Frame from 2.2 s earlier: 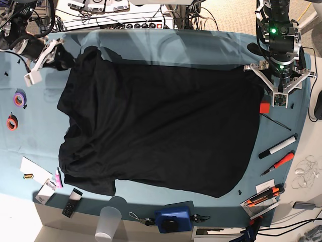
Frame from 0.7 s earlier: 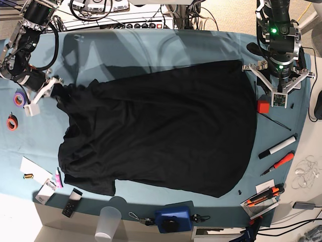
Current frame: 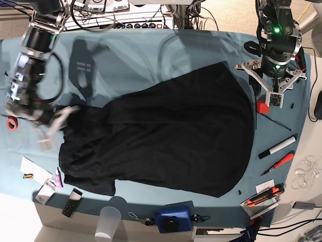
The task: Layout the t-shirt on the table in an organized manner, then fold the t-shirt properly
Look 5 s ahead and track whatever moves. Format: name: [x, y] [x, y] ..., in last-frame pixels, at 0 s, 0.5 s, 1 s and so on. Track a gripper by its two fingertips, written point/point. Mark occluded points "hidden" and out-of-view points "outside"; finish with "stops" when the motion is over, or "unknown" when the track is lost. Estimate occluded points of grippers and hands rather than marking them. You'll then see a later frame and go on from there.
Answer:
black t-shirt: [167, 138] [167, 138] [167, 138] [167, 138] [167, 138] [168, 137] [165, 136] [163, 135] [162, 134] [162, 133] [165, 123]
robot's left gripper: [270, 98]/[256, 96] [270, 98]/[256, 96] [270, 98]/[256, 96] [265, 98]/[250, 96] [265, 98]/[250, 96] [265, 99]/[251, 97] [265, 99]/[251, 97] [262, 99]/[248, 97] [226, 81]/[214, 77] [228, 85]/[221, 83] [251, 81]/[249, 81]
robot's right gripper: [79, 125]/[78, 125] [84, 169]/[77, 172] [35, 145]/[30, 145] [65, 105]/[60, 105] [93, 122]/[85, 124] [91, 140]/[91, 140] [106, 123]/[105, 124] [97, 75]/[96, 76] [87, 75]/[87, 75] [86, 71]/[85, 72] [52, 56]/[52, 57]

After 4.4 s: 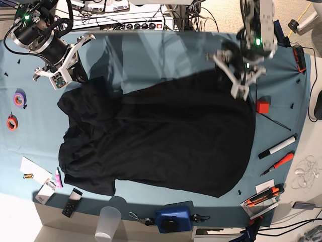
black t-shirt: [162, 135] [164, 125] [167, 116] [168, 112] [168, 118] [164, 133] [163, 131] stops
red cube: [263, 106] [267, 106] [271, 106] [274, 105] [274, 105] [274, 105] hidden hidden hidden hidden hidden
robot's left gripper: [230, 83]/[216, 80] [239, 82]/[237, 82] [266, 76]/[265, 76] [270, 70]/[269, 70] [276, 81]/[275, 81] [277, 110]/[276, 110] [268, 119]/[267, 119] [268, 119]/[267, 120] [268, 120]/[267, 120] [274, 119]/[273, 119] [277, 116]/[276, 116]
robot's right gripper: [87, 74]/[87, 75] [60, 59]/[60, 60] [52, 35]/[52, 35] [67, 30]/[66, 30] [55, 56]/[54, 56] [44, 88]/[44, 88] [51, 113]/[51, 113] [75, 103]/[69, 106] [91, 81]/[85, 88] [103, 83]/[99, 91] [104, 96]/[104, 96]

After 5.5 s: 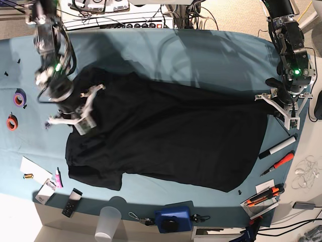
robot's left gripper: [277, 117]/[276, 117] [277, 117]/[276, 117] [275, 118]/[274, 118] [274, 118]/[273, 118] [274, 118]/[273, 118] [274, 117]/[273, 117] [273, 116]/[271, 116] [279, 109]/[278, 109] [268, 131]/[267, 131] [265, 137]/[262, 137] [276, 137]/[263, 138]
robot's right gripper: [88, 123]/[88, 123] [93, 92]/[93, 93] [99, 69]/[91, 74] [121, 73]/[115, 81] [119, 85]/[118, 86] [124, 83]/[124, 84] [83, 96]/[82, 97] [76, 85]/[75, 85] [71, 99]/[70, 100] [72, 110]/[71, 111] [71, 121]/[63, 124]

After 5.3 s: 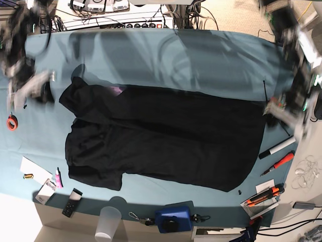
black t-shirt: [163, 135] [163, 135] [163, 135] [163, 135] [165, 135] [165, 135] [165, 135] [165, 135] [165, 135] [160, 131] [156, 127]
robot's left gripper: [281, 128]/[269, 128] [290, 89]/[279, 90] [317, 91]/[307, 93] [316, 93]/[306, 94] [316, 93]/[306, 94] [316, 93]/[306, 94] [316, 94]/[306, 96] [292, 105]/[281, 104] [271, 124]/[254, 123] [265, 118]/[251, 118] [254, 108]/[252, 108]
robot's right gripper: [57, 99]/[49, 101] [85, 66]/[78, 67] [89, 74]/[81, 75] [70, 81]/[62, 81] [94, 77]/[85, 78] [85, 69]/[75, 71] [100, 80]/[89, 83] [103, 82]/[92, 85] [104, 76]/[93, 80] [101, 82]/[91, 85] [84, 80]/[82, 80]

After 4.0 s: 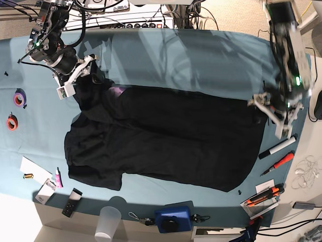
black t-shirt: [165, 135] [160, 131] [156, 127] [152, 121] [153, 108] [155, 97] [155, 97] [154, 96] [154, 96] [154, 95] [157, 94]
robot's left gripper: [271, 124]/[254, 123] [265, 118]/[251, 118] [254, 108]/[252, 108] [251, 88]/[250, 87] [259, 72]/[258, 71] [264, 68]/[257, 67] [270, 76]/[259, 75] [284, 112]/[272, 111] [287, 116]/[275, 114] [285, 118]/[273, 116] [285, 119]/[273, 118]
robot's right gripper: [104, 76]/[93, 80] [101, 82]/[91, 85] [84, 80]/[82, 80] [66, 66]/[65, 66] [71, 41]/[70, 41] [73, 38]/[68, 39] [34, 64]/[28, 64] [29, 112]/[20, 112] [57, 138]/[49, 137] [66, 124]/[65, 124] [68, 109]/[67, 109]

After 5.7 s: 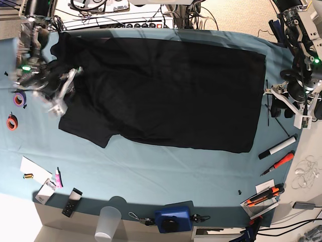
black t-shirt: [158, 93] [158, 93] [158, 93] [158, 93] [158, 93] [158, 93] [158, 93] [157, 93] [157, 95] [158, 94] [158, 86]
robot's left gripper: [284, 119]/[272, 117] [284, 119]/[272, 117] [284, 119]/[272, 118] [285, 124]/[272, 123] [261, 146]/[248, 143] [263, 156]/[254, 156] [251, 150]/[241, 150] [239, 149]/[238, 149] [254, 158]/[254, 158] [260, 148]/[260, 148] [266, 134]/[266, 134]
robot's right gripper: [78, 83]/[70, 86] [42, 114]/[33, 113] [64, 119]/[58, 116] [81, 123]/[75, 121] [82, 123]/[75, 120] [82, 122]/[75, 120] [82, 122]/[76, 120] [75, 119]/[75, 119] [67, 140]/[66, 140] [68, 135]/[67, 135] [71, 107]/[71, 108]

